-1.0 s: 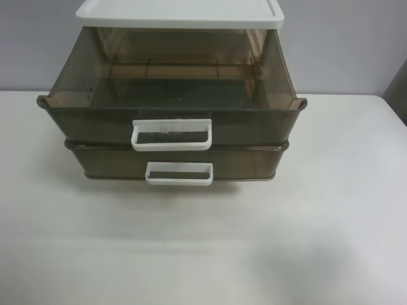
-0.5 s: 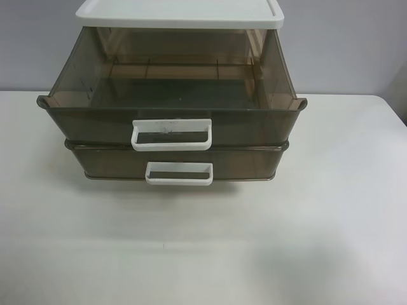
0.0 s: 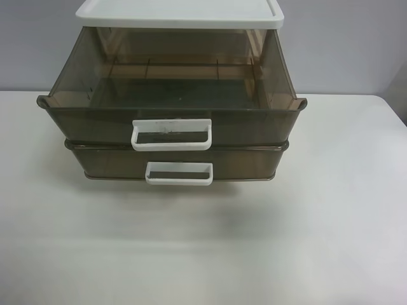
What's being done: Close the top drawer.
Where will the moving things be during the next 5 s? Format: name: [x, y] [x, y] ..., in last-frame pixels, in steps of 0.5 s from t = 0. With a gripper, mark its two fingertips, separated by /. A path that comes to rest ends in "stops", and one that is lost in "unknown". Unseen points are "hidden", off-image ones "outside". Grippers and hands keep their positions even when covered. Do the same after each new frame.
smoky translucent drawer with white handle: [174, 93] [174, 93] [174, 93] [176, 85] [178, 77] [180, 70] [180, 62] [181, 54] [181, 47] stops
black robot gripper: outside [251, 60]/[260, 72] [85, 227]/[108, 238] [106, 209]/[125, 218] [127, 191]/[141, 199] [144, 169]/[155, 176] [148, 132]/[157, 137] [151, 94]/[160, 99] [154, 62]/[162, 66] outside outside

